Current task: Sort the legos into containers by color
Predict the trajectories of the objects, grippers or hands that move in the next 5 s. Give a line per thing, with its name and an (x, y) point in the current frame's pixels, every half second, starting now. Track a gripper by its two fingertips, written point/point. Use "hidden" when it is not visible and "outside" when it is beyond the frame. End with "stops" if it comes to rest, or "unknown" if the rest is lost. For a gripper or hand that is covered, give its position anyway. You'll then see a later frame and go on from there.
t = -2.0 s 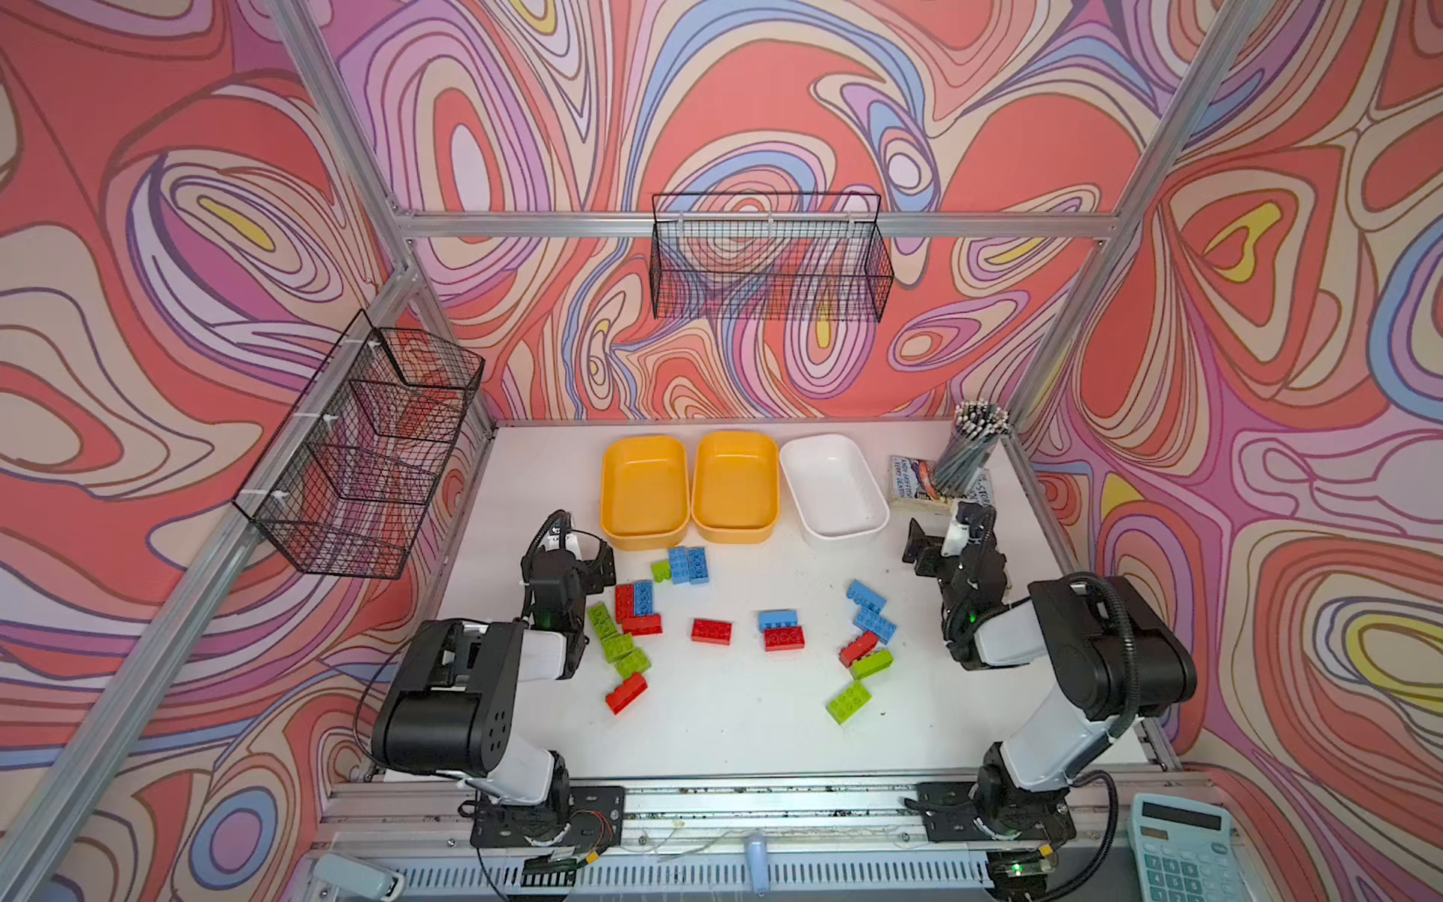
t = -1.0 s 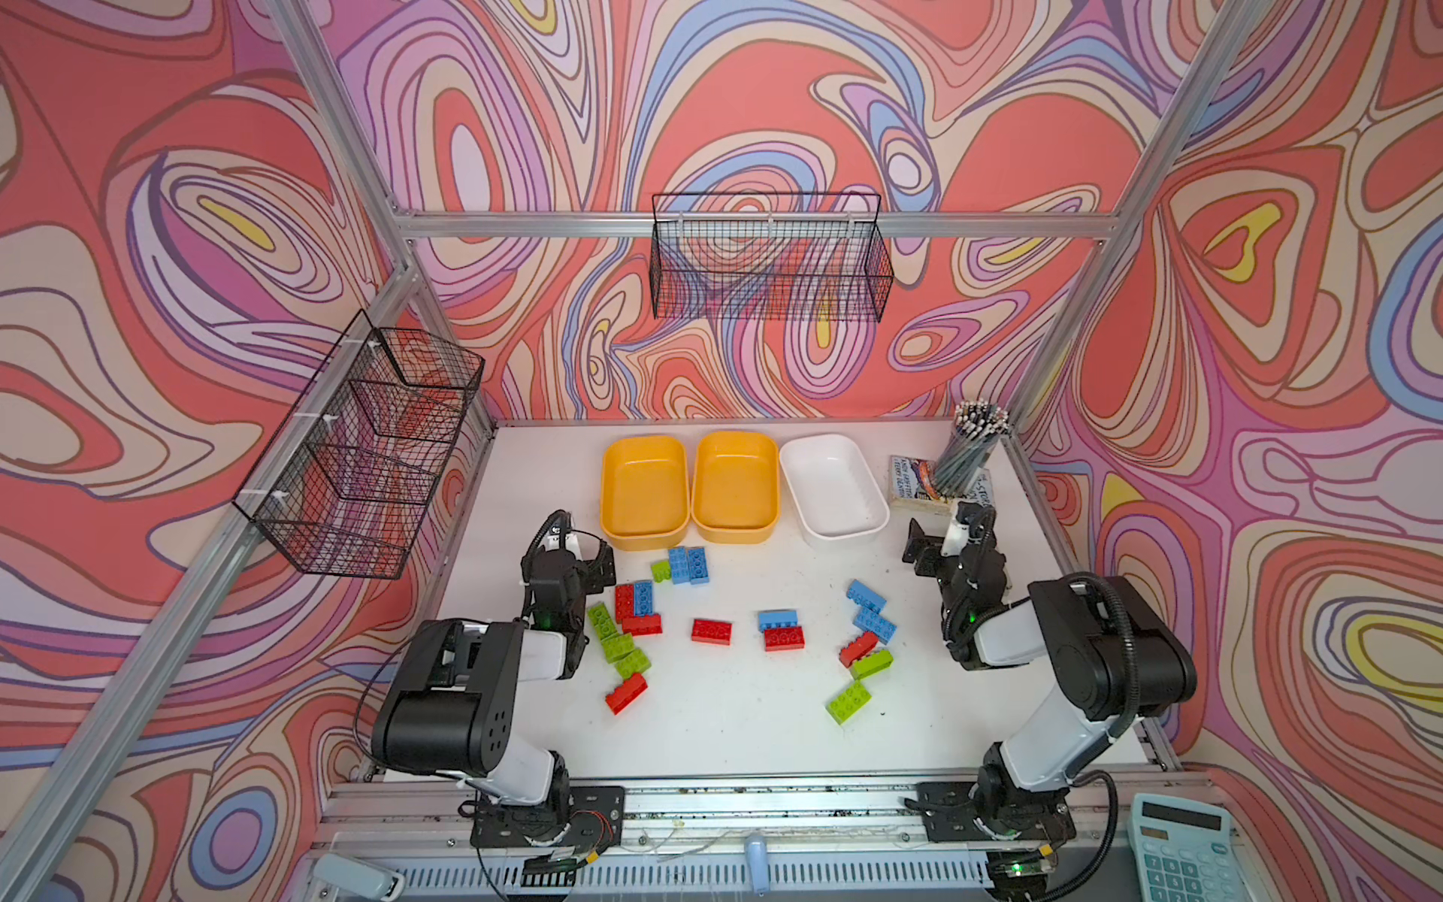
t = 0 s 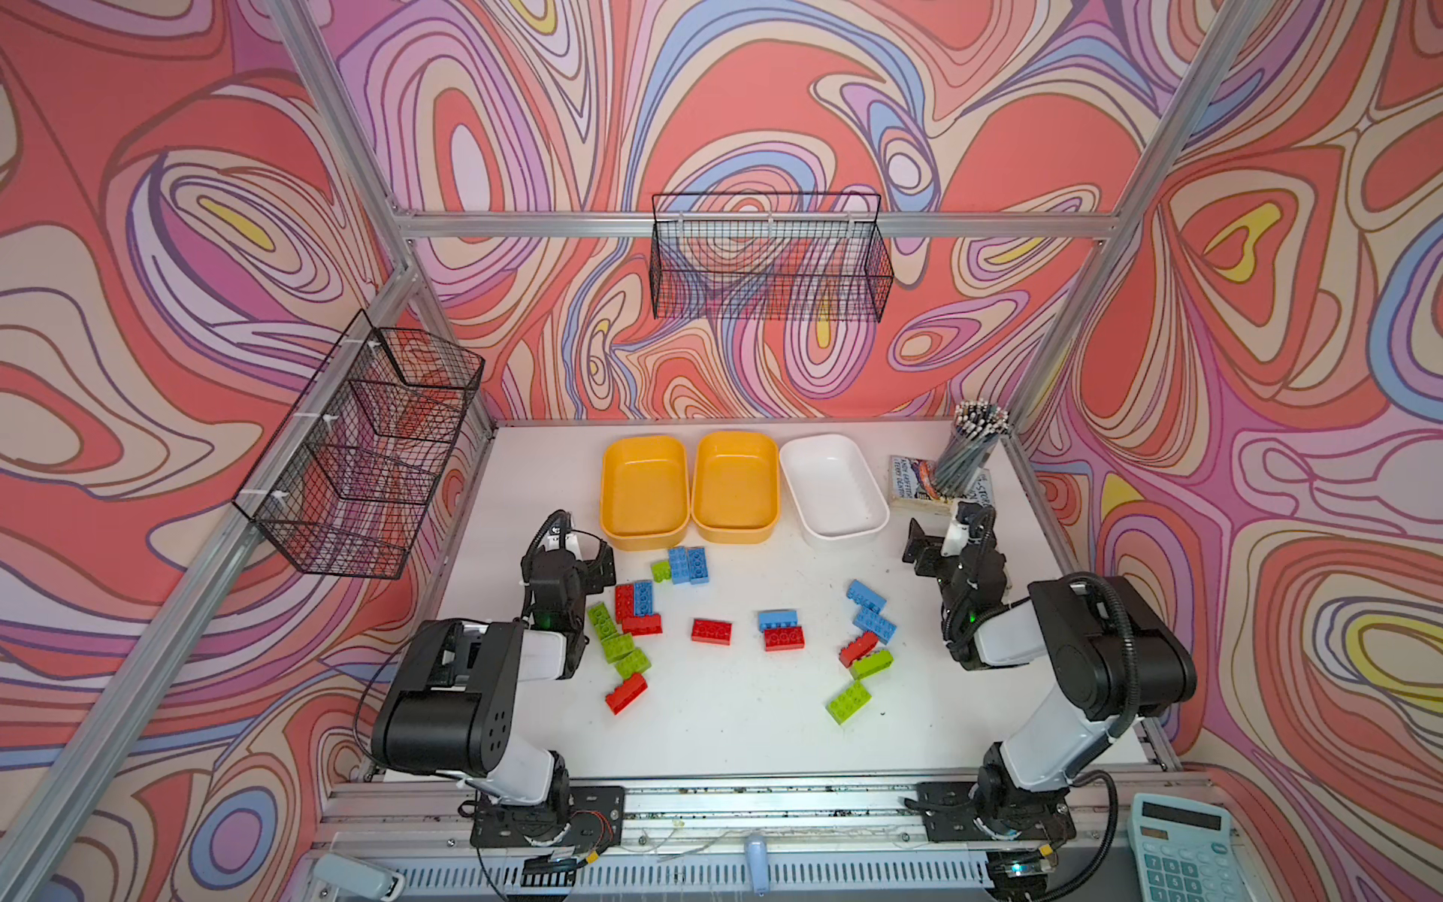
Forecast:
blue lego brick: (866, 595) (866, 595) (866, 595) (866, 595) (866, 595) (866, 595) hidden hidden (867, 598) (856, 548) (816, 503)
left gripper: (548, 557)/(602, 555) (548, 557)/(602, 555) (548, 557)/(602, 555) (535, 543)/(593, 540) (610, 559)/(661, 571) (658, 589)/(701, 616) (689, 597)/(726, 635) (700, 584)/(736, 620) (693, 574)/(730, 607) stops
right gripper: (915, 548)/(967, 559) (915, 548)/(967, 559) (915, 548)/(967, 559) (923, 510)/(973, 523) (881, 540)/(931, 545) (858, 577)/(906, 578) (851, 596)/(893, 594) (853, 598)/(885, 596) (856, 592)/(881, 589) (844, 541)/(869, 539) (805, 496)/(830, 494)

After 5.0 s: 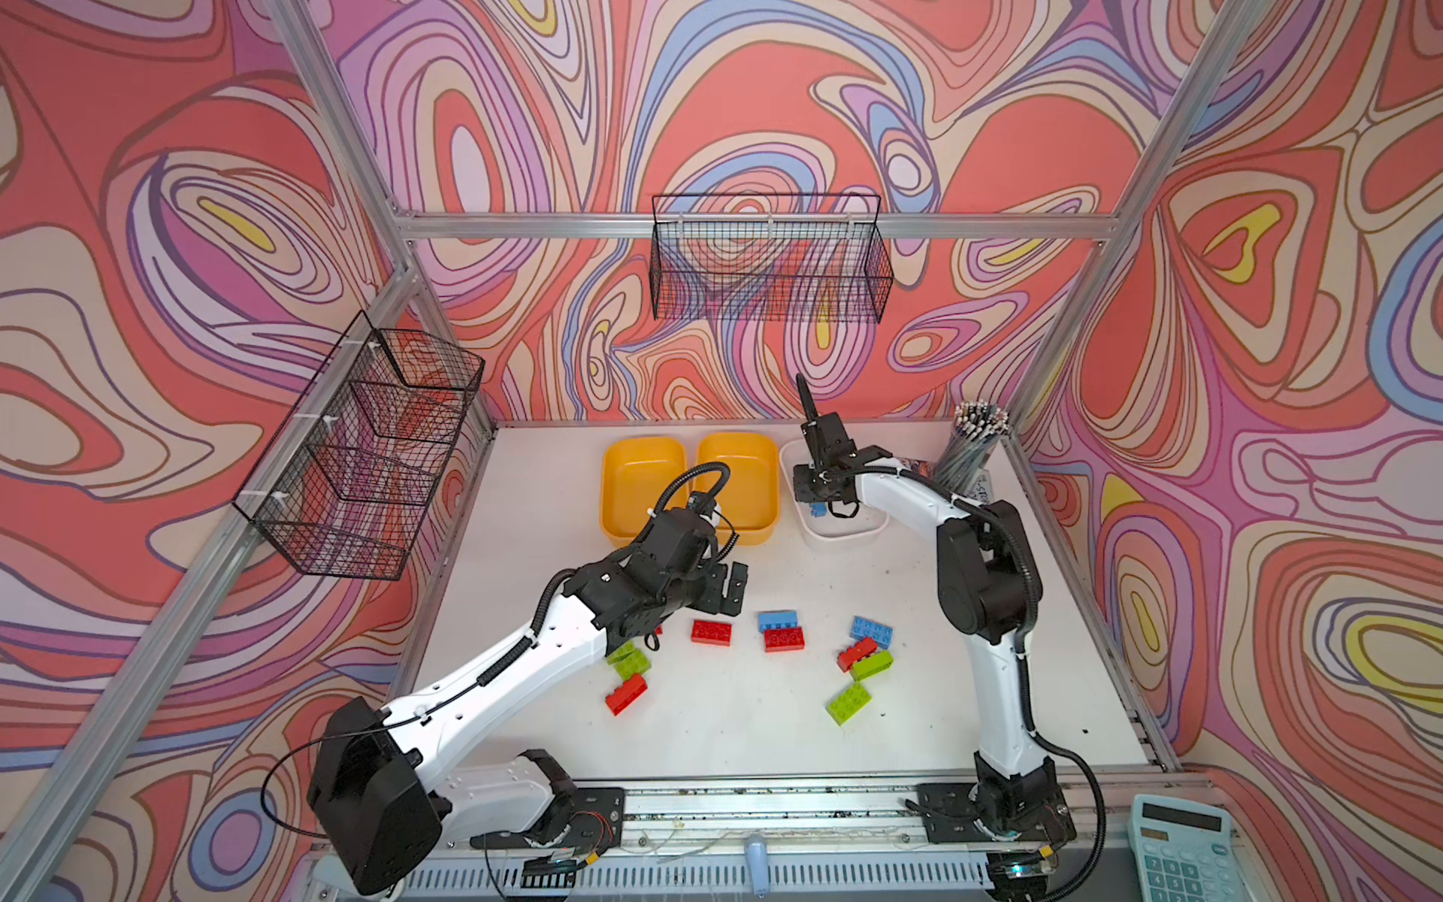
blue lego brick: (778, 618) (778, 618) (778, 618) (778, 618) (778, 618) hidden hidden hidden hidden hidden (823, 478)
left gripper: (690, 566)/(730, 598) (690, 566)/(730, 598) (667, 586)/(713, 613) (656, 594)/(701, 619) (645, 613)/(690, 638) (640, 620)/(685, 645) (640, 620)/(685, 645) (654, 606)/(699, 632) (675, 586)/(720, 613) (680, 586)/(724, 615) (684, 598)/(725, 630)
right gripper: (805, 496)/(830, 494) (805, 496)/(830, 494) (800, 496)/(839, 494) (787, 526)/(831, 522) (760, 602)/(805, 593) (753, 620)/(800, 613) (758, 620)/(798, 616) (777, 540)/(815, 538) (810, 473)/(847, 475) (813, 505)/(853, 510) (835, 578)/(878, 589)

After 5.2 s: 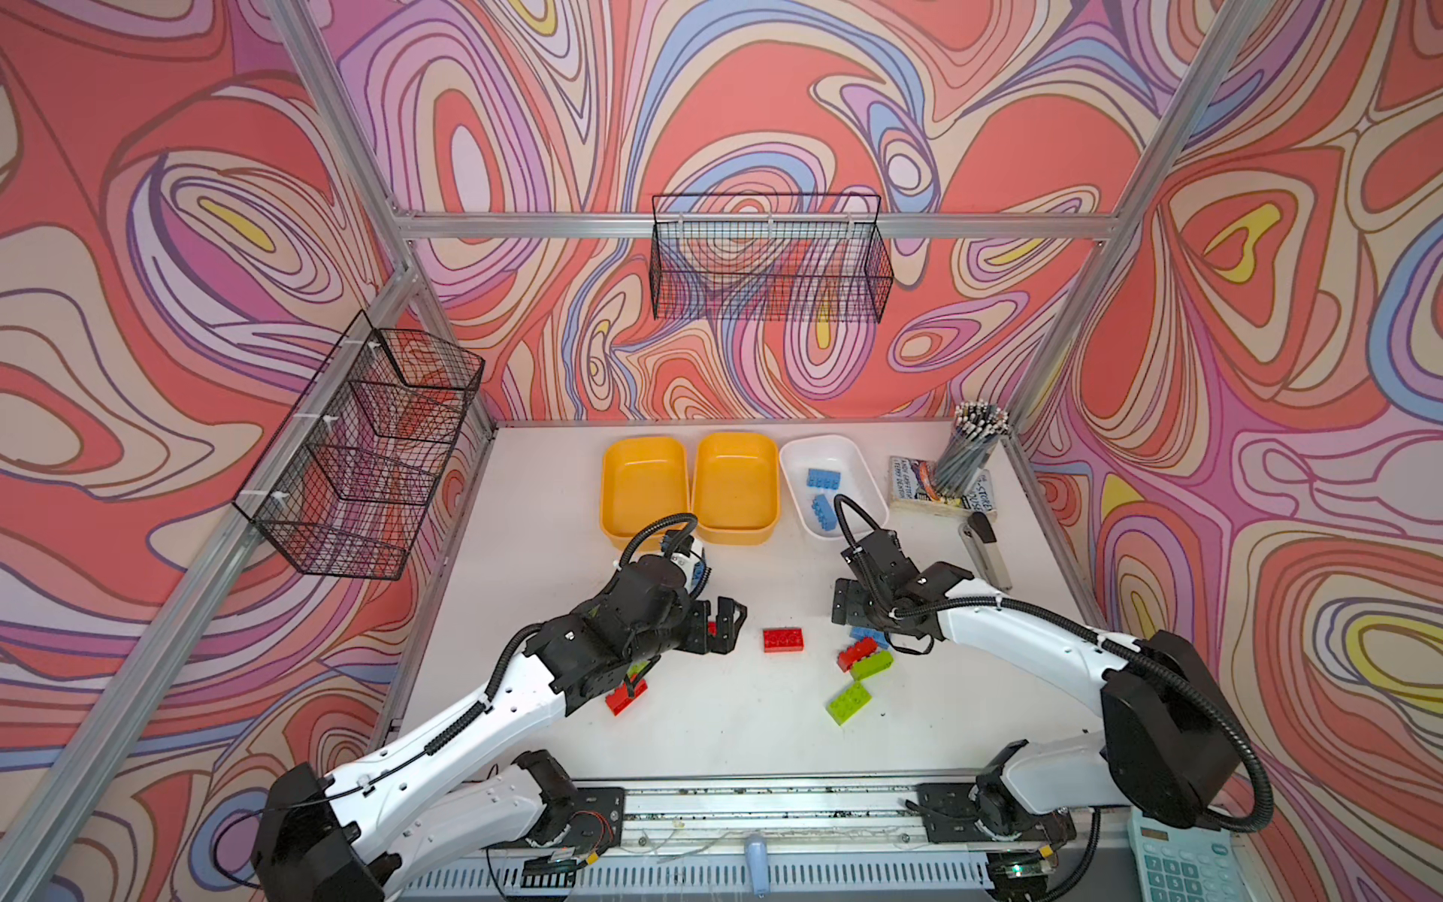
blue lego brick: (870, 629) hidden hidden hidden hidden (841, 498) stops
left gripper: (685, 602)/(726, 636) (691, 602)/(730, 636) (695, 602)/(733, 636) (688, 601)/(727, 633) (676, 594)/(720, 623) (668, 589)/(713, 615) (643, 608)/(690, 629) (616, 630)/(666, 649) (608, 634)/(658, 651) stops
right gripper: (843, 607)/(888, 620) (847, 615)/(891, 632) (849, 620)/(888, 635) (832, 561)/(870, 571) (821, 505)/(859, 512) (815, 490)/(859, 497) (764, 537)/(811, 536) (708, 584)/(751, 575) (692, 580)/(730, 571) stops

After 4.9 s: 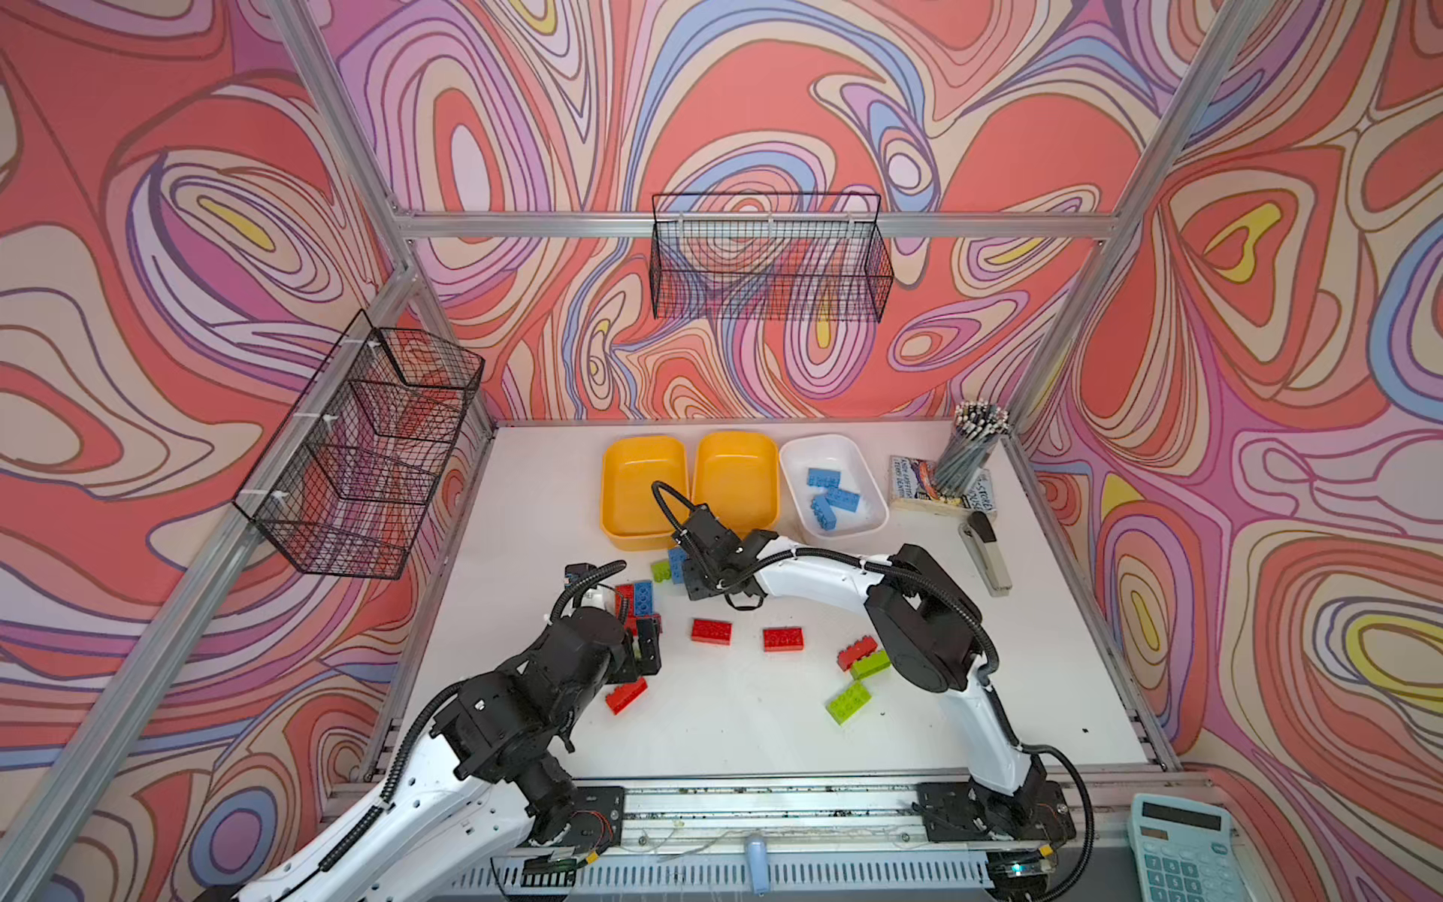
left gripper: (600, 629)/(649, 645) (602, 629)/(652, 645) (606, 625)/(656, 643) (621, 613)/(671, 631) (641, 596)/(691, 614) (656, 582)/(704, 602) (651, 579)/(697, 598) (640, 582)/(683, 598) (641, 587)/(678, 598) (643, 589)/(671, 598) (633, 590)/(666, 599)
right gripper: (690, 582)/(719, 573) (697, 580)/(721, 573) (692, 566)/(719, 559) (714, 552)/(738, 546) (754, 526)/(779, 521) (809, 505)/(836, 502) (821, 498)/(857, 497) (821, 495)/(868, 495) stops

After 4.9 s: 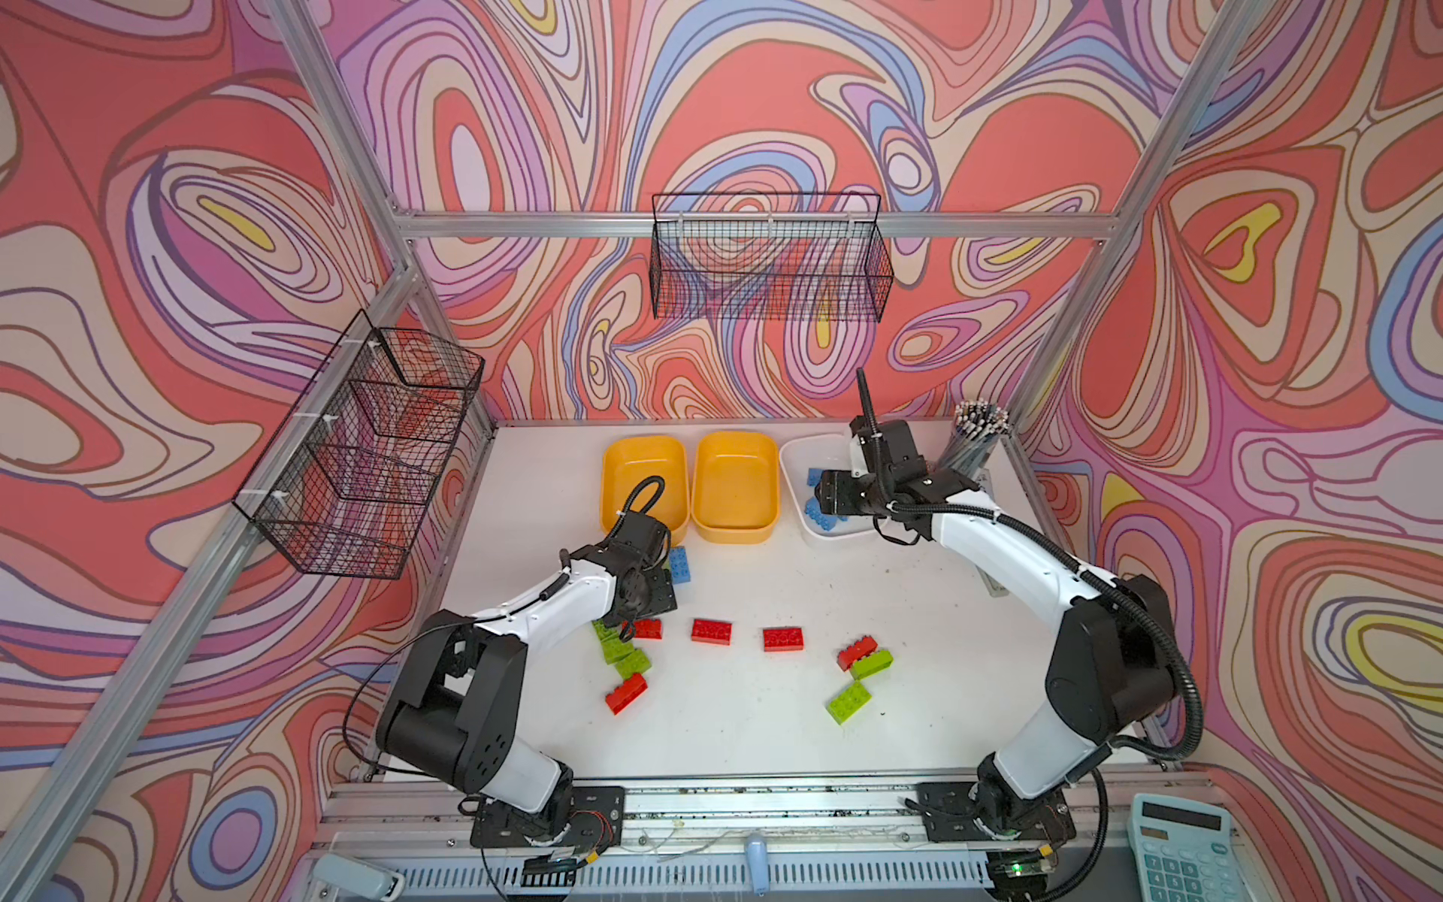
red lego brick: (710, 631) (710, 631) hidden hidden hidden hidden hidden (733, 496) stops
left gripper: (631, 589)/(663, 598) (643, 601)/(683, 612) (682, 622)/(729, 627) (688, 629)/(737, 633) (692, 628)/(730, 630) (697, 596)/(735, 598) (710, 510)/(750, 513) (710, 488)/(756, 490) (726, 518)/(774, 524) (755, 596)/(803, 606) (763, 630)/(808, 637)
right gripper: (825, 501)/(873, 501) (829, 515)/(877, 515) (847, 532)/(895, 534) (852, 538)/(899, 541) (852, 539)/(900, 541) (854, 538)/(901, 541) (859, 534)/(906, 539) (859, 533)/(906, 537) (867, 538)/(915, 544) (885, 555)/(934, 563) (893, 566)/(942, 575)

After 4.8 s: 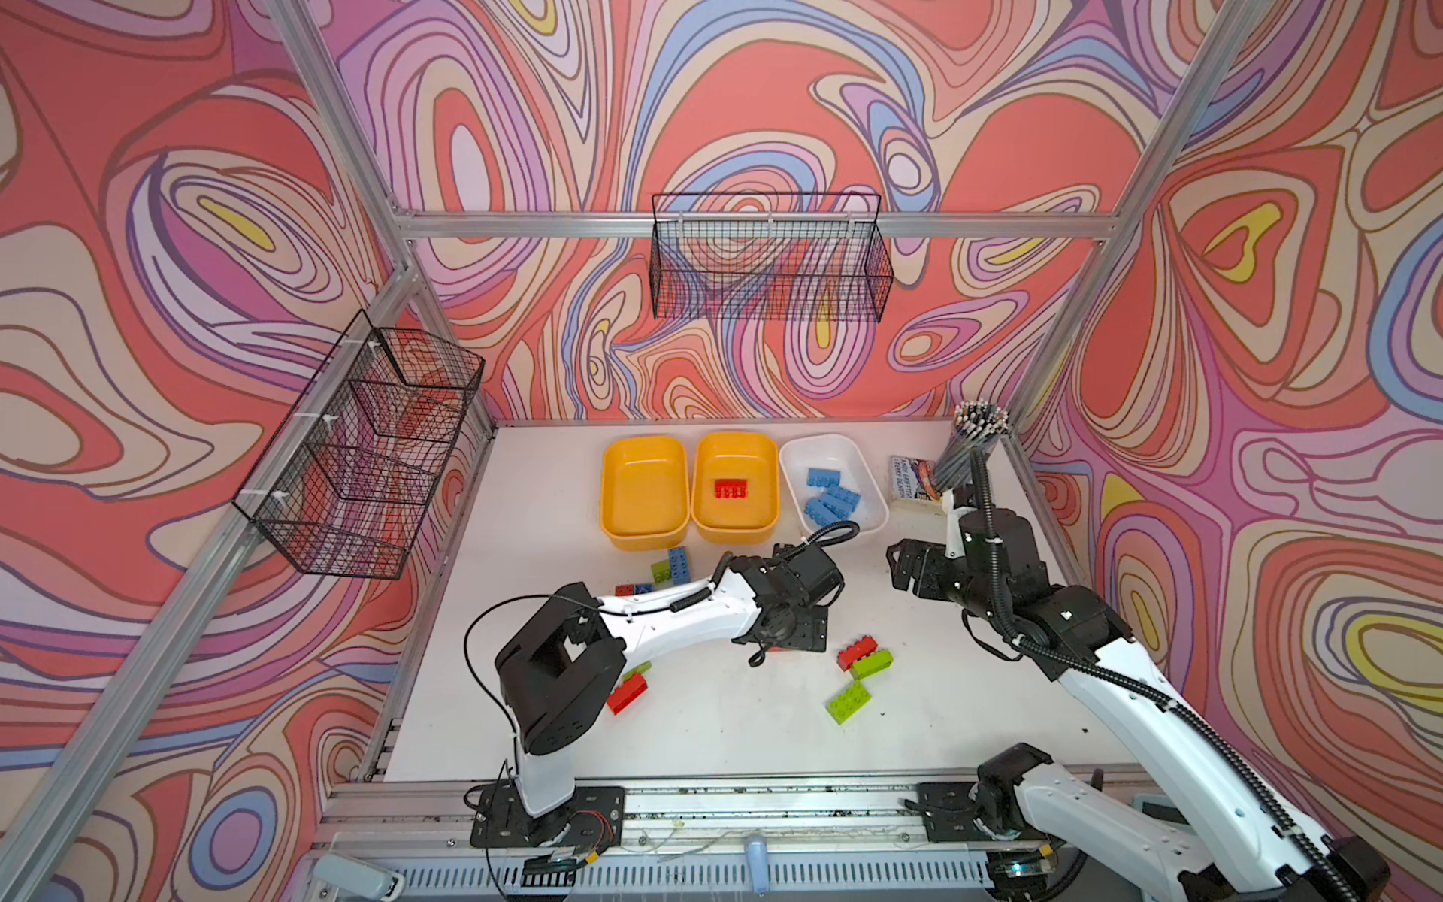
left gripper: (762, 627)/(809, 636) (763, 634)/(805, 639) (761, 635)/(799, 638) (754, 620)/(793, 625) (742, 568)/(780, 572) (720, 485)/(759, 488) (707, 508)/(752, 511) (692, 548)/(742, 552) (667, 586)/(716, 593) (647, 613)/(697, 622) (645, 611)/(695, 620)
right gripper: (893, 566)/(942, 575) (893, 566)/(942, 575) (892, 566)/(941, 574) (889, 560)/(939, 567) (885, 549)/(935, 556) (878, 537)/(926, 544) (867, 561)/(915, 565) (850, 593)/(897, 593) (837, 621)/(885, 616) (830, 647)/(877, 636) (837, 654)/(879, 640)

